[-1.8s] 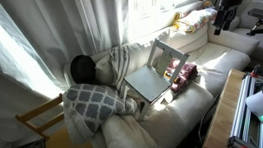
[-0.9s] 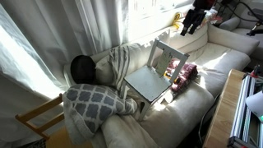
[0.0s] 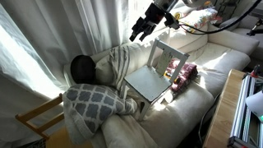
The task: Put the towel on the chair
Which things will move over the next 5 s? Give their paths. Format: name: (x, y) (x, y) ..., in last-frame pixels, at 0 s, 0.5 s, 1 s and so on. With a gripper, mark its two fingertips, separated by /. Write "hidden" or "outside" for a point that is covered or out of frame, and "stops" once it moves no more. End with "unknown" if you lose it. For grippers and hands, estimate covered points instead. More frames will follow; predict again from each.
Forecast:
gripper: (140, 41)/(132, 41) (139, 43)/(130, 42) (130, 54)/(120, 56) (123, 59)/(114, 63) (123, 58)/(114, 63) (124, 64)/(116, 71) (121, 63)/(114, 71) (119, 65)/(112, 73) (120, 63)/(112, 71) (119, 63)/(114, 69) (119, 67)/(118, 68)

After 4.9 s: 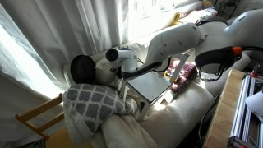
grey and white striped towel: (120, 67) (120, 66) (119, 64) (119, 57) (119, 48) (120, 43) (122, 38) (130, 25) (144, 30) (160, 34) (165, 36)
gripper: (119, 66)/(117, 68) (118, 65)/(118, 66) (117, 59)/(117, 59) (117, 47)/(117, 48) (119, 34)/(119, 34) (121, 29)/(121, 30) (122, 21)/(122, 22) (130, 3)/(129, 3) (143, 7)/(143, 7) (163, 6)/(163, 6) (169, 7)/(168, 7)

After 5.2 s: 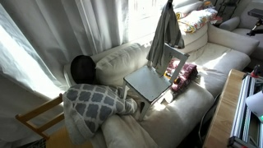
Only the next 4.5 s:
grey and white striped towel: (166, 37) (171, 40) (170, 45) (166, 50) (164, 53) (162, 55) (160, 56) stops
gripper: (170, 7)/(169, 7) (181, 8)/(181, 8) (182, 20)/(182, 20) (176, 30)/(176, 30) (177, 37)/(177, 37) (180, 40)/(181, 40) (180, 35)/(180, 40) (180, 23)/(176, 26) (181, 7)/(176, 9) (181, 5)/(175, 6)

